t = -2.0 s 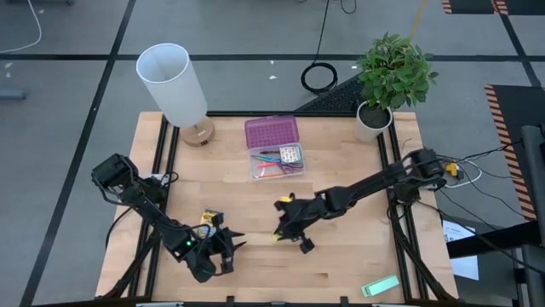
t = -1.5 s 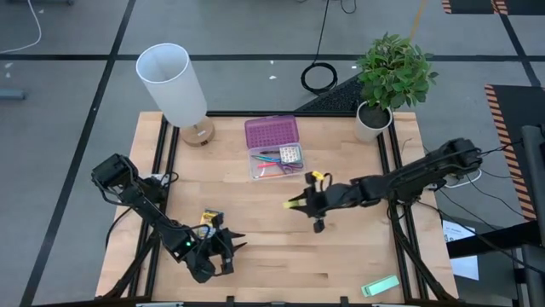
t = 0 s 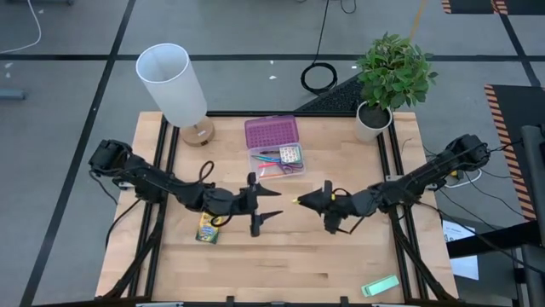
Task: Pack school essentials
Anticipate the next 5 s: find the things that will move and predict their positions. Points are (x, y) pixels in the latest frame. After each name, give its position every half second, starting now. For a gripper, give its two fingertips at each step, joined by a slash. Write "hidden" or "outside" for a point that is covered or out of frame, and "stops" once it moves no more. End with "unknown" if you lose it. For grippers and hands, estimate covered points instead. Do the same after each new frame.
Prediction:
yellow eraser: (303, 200) (304, 201) (304, 201) (304, 200) (303, 200) (294, 199) (281, 205) (267, 218) (260, 217) (258, 208) (266, 211)
robot's left gripper: (281, 195)/(283, 211) (284, 200)/(286, 215) (296, 192)/(302, 211) (297, 192)/(300, 204) (299, 196)/(300, 199) (297, 197)/(298, 199) (277, 208)/(277, 209) (265, 220)/(265, 221) (261, 221)/(261, 221) (259, 208)/(259, 207) (268, 210)/(267, 210)
robot's right gripper: (299, 202)/(298, 199) (300, 203)/(300, 200) (299, 204)/(299, 202) (300, 201)/(300, 199) (300, 201)/(300, 199) (299, 204)/(300, 197) (297, 207)/(301, 187) (294, 206)/(295, 192) (290, 215)/(287, 204) (278, 211)/(276, 202) (274, 215)/(272, 206)

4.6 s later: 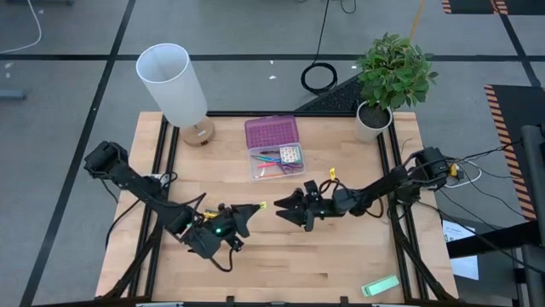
yellow eraser: (257, 206) (266, 210) (270, 209) (272, 207) (271, 208) (271, 209) (273, 210) (275, 211) (283, 197) (295, 162) (295, 159)
robot's left gripper: (260, 206)/(259, 206) (269, 209)/(268, 209) (271, 207)/(270, 207) (272, 206)/(271, 205) (272, 207)/(271, 207) (271, 211)/(270, 211) (271, 209)/(270, 209) (271, 201)/(265, 202) (256, 180)/(263, 194) (262, 195)/(269, 215) (265, 207)/(271, 227)
robot's right gripper: (276, 212)/(274, 203) (274, 215)/(272, 206) (274, 213)/(272, 207) (273, 211)/(272, 208) (273, 210)/(273, 209) (273, 211)/(272, 208) (273, 209)/(273, 209) (273, 210)/(273, 209) (282, 198)/(282, 197) (296, 158)/(296, 157) (293, 156)/(294, 155)

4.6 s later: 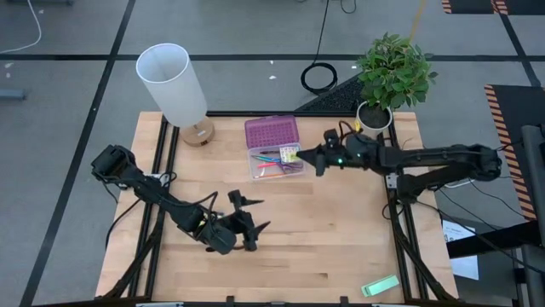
yellow eraser: (297, 154) (295, 160) (293, 165) (294, 165) (297, 165) (298, 165) (299, 166) (299, 168) (300, 169) (299, 169) (296, 167)
robot's right gripper: (297, 153)/(297, 153) (292, 160)/(292, 160) (291, 162)/(292, 162) (292, 161)/(293, 161) (294, 161)/(295, 160) (297, 163)/(298, 162) (295, 163)/(300, 161) (292, 163)/(297, 160) (299, 167)/(302, 164) (299, 166)/(299, 166) (292, 164)/(292, 164)

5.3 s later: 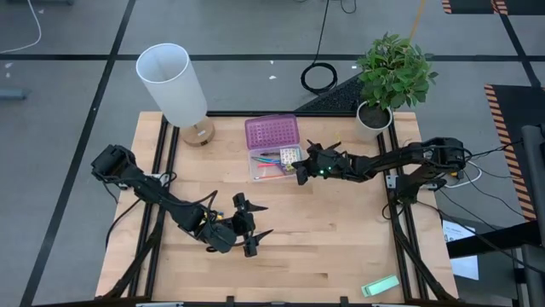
robot's left gripper: (268, 208)/(273, 229) (269, 208)/(273, 229) (269, 209)/(274, 230) (265, 208)/(270, 229) (238, 205)/(248, 221) (216, 212)/(230, 223) (204, 213)/(218, 224) (198, 217)/(217, 227) (199, 220)/(218, 230) stops
robot's right gripper: (291, 163)/(291, 163) (291, 165)/(291, 165) (288, 166)/(290, 165) (289, 168)/(294, 165) (299, 179)/(303, 174) stops

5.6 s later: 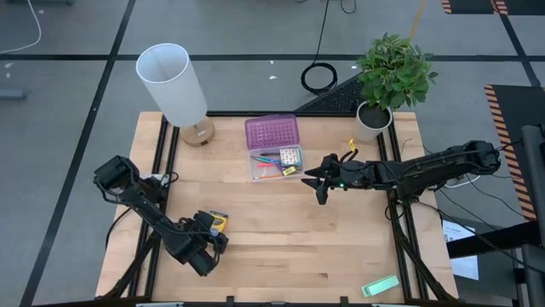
yellow crayon box: (214, 228) (214, 227) (214, 227) (214, 227) (214, 226) (215, 226) (221, 218) (227, 210) (245, 188) (264, 170) (267, 157)
robot's left gripper: (203, 224)/(222, 234) (204, 225)/(222, 235) (205, 224)/(223, 235) (205, 224)/(223, 234) (207, 225)/(222, 233) (207, 224)/(222, 233) (209, 220)/(224, 231) (219, 205)/(231, 220) (237, 183)/(245, 201) (255, 160)/(259, 181) (262, 148)/(264, 169)
robot's right gripper: (301, 179)/(304, 172) (301, 178)/(304, 172) (301, 179)/(304, 172) (301, 178)/(304, 172) (301, 178)/(304, 172) (301, 179)/(304, 172) (301, 179)/(304, 172) (301, 179)/(304, 173) (302, 186)/(304, 179) (303, 189)/(305, 182) (314, 188)/(315, 180)

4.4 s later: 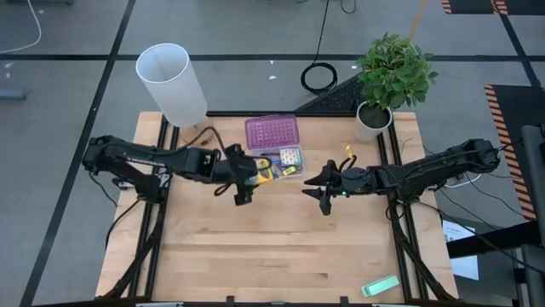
yellow crayon box: (263, 173) (266, 157) (270, 159) (274, 162) (271, 161) (267, 160) stops
robot's left gripper: (253, 165)/(257, 185) (261, 149)/(264, 170) (269, 152)/(268, 172) (270, 154)/(269, 172) (267, 154)/(266, 171) (264, 155)/(264, 172) (263, 153)/(263, 170) (263, 152)/(263, 169) (262, 151)/(263, 170) (262, 150)/(265, 171) (254, 158)/(258, 182)
robot's right gripper: (302, 190)/(304, 182) (312, 188)/(313, 181) (317, 190)/(318, 182) (318, 193)/(319, 185) (319, 200)/(320, 192) (319, 199)/(320, 191) (319, 199)/(320, 191) (319, 199)/(320, 191) (319, 199)/(320, 191) (319, 198)/(320, 189) (318, 195)/(319, 187)

